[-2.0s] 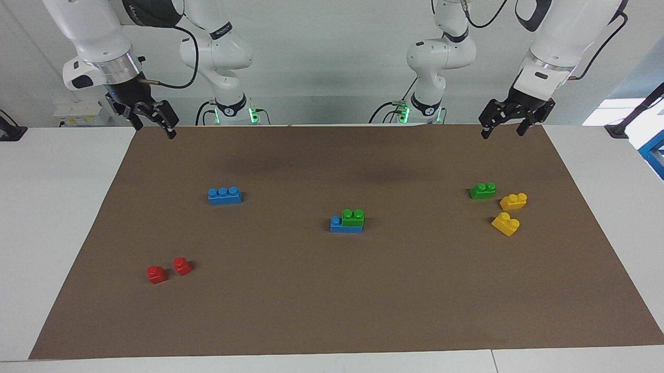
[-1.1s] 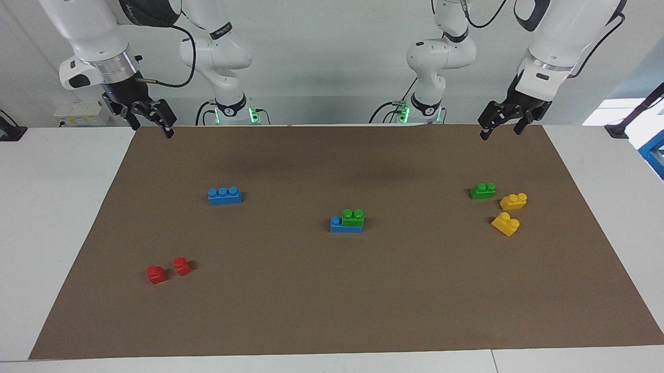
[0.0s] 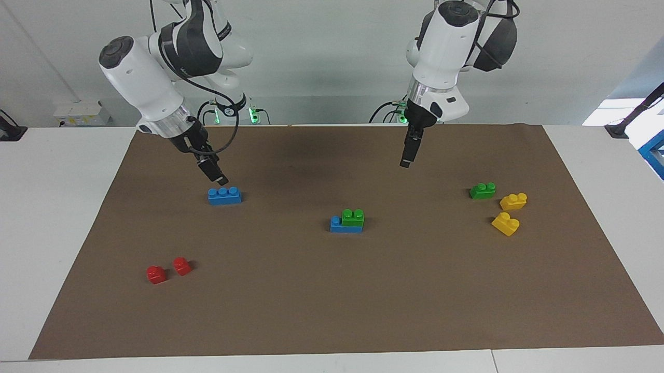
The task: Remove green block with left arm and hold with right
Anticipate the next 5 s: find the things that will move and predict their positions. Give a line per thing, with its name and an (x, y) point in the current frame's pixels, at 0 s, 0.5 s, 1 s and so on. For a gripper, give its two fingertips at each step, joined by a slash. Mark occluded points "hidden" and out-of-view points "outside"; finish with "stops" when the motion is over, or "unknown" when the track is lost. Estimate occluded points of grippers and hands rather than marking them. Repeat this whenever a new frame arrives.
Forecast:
robot's left gripper: (406, 166)/(410, 144) (386, 191)/(386, 167) (378, 212)/(376, 186) (365, 227)/(362, 201) (366, 234)/(362, 208) (363, 230)/(358, 205) stops
robot's right gripper: (215, 162)/(224, 182) (252, 180)/(250, 206) (277, 191)/(277, 216) (285, 199)/(287, 225) (302, 211)/(305, 236) (313, 213)/(315, 238) (327, 209)/(329, 234) (336, 211)/(337, 235) (336, 214)/(338, 238) (341, 221)/(342, 231) (341, 222)/(342, 231)

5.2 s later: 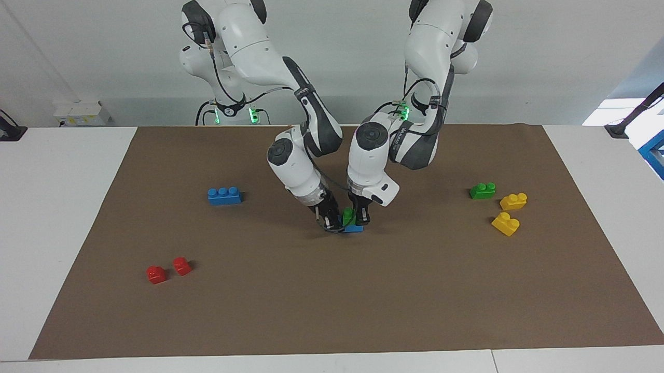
green block: (353, 217) (354, 215) (369, 205) (413, 200) (459, 206) (465, 208) (462, 211) stops
long blue block: (348, 225) (348, 225) (347, 224) (343, 222) (299, 218) (263, 228) (241, 237) (232, 235) stops
robot's left gripper: (359, 226)/(356, 211) (360, 224)/(358, 215) (373, 210)/(370, 201) (421, 210)/(420, 201) (468, 217)/(469, 208) (471, 220)/(474, 212) (465, 222)/(469, 214) (462, 224)/(467, 217) (461, 223)/(476, 206) (486, 200)/(505, 183) (491, 156)/(520, 146)
robot's right gripper: (341, 222)/(342, 231) (341, 223)/(342, 231) (341, 223)/(342, 232) (338, 222)/(339, 230) (293, 218)/(295, 227) (239, 227)/(242, 237) (230, 238)/(232, 248) (226, 236)/(228, 245) (220, 233)/(222, 242) (221, 232)/(223, 241) (224, 228)/(228, 246)

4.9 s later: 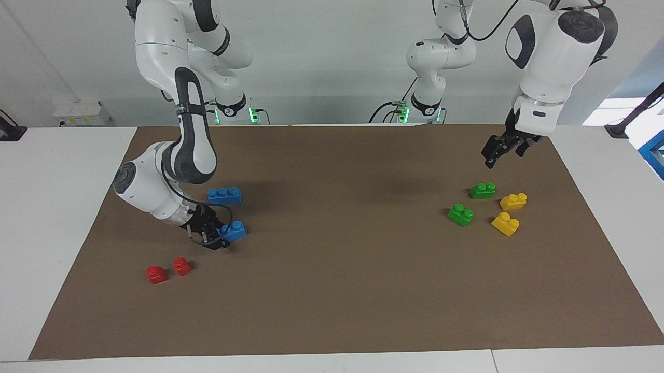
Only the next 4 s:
robot's left gripper: (491, 164)/(519, 153) (490, 136)/(521, 128) (490, 125)/(520, 118) (494, 128)/(525, 122) (496, 133)/(527, 127) stops
robot's right gripper: (224, 229)/(228, 245) (226, 224)/(233, 246) (227, 221)/(234, 243) (228, 214)/(236, 235) (223, 211)/(237, 230) (208, 196)/(231, 207) (189, 167)/(219, 173) (175, 149)/(209, 151) (166, 140)/(201, 142)

